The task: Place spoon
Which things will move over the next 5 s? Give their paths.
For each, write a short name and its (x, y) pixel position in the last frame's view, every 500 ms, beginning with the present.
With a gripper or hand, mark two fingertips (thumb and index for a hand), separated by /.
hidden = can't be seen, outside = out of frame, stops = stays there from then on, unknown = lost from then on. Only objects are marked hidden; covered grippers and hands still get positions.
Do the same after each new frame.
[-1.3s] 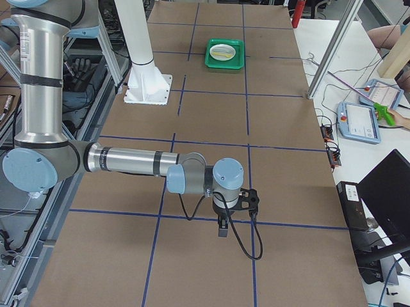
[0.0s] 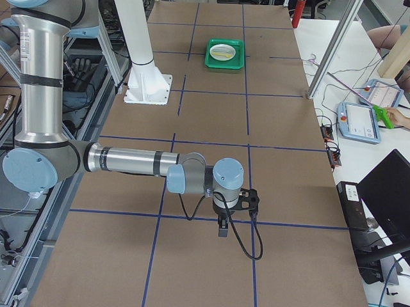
yellow plastic spoon: (222, 54) (222, 54) (222, 54) (222, 54) (222, 54) (222, 54) (222, 54) (223, 55) (224, 57) (225, 60) (224, 63)
green-handled reacher tool: (357, 93) (358, 93) (359, 93) (359, 93) (359, 95) (360, 94) (363, 92) (366, 91) (367, 92) stops
right gripper: outside outside outside (222, 53)/(223, 50) (223, 55)/(224, 52) (224, 56)/(224, 53) (224, 55)/(224, 54) (224, 56)/(225, 55) (226, 58)/(226, 57) (227, 60)/(227, 59) (226, 63)/(226, 62)
human hand: (384, 109)/(379, 116) (386, 110)/(380, 117) (387, 110)/(380, 118) (388, 111)/(381, 120) (389, 110)/(381, 119) (389, 110)/(382, 118) (391, 110)/(384, 116) (392, 111)/(386, 116) (394, 113)/(389, 117) (396, 113)/(390, 116) (397, 107)/(389, 111)

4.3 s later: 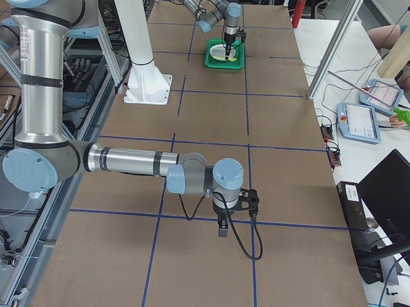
green-handled reacher tool: (368, 93) (369, 93) (371, 91) (372, 87) (373, 83) (373, 84) (369, 90) (368, 93) (368, 93) (364, 99) (363, 100)
right gripper: (227, 59)/(227, 58) (226, 62)/(226, 61) (228, 61)/(228, 59) (235, 42)/(235, 40) (242, 24)/(242, 21) outside outside outside outside outside outside
human hand: (396, 114)/(390, 118) (397, 109)/(389, 113) (398, 103)/(390, 108) (400, 100)/(393, 105) (402, 96)/(396, 101) (402, 97)/(396, 103) (400, 104)/(394, 109) (398, 108)/(392, 113) (397, 109)/(390, 114) (392, 114)/(384, 119) (392, 116)/(384, 122)

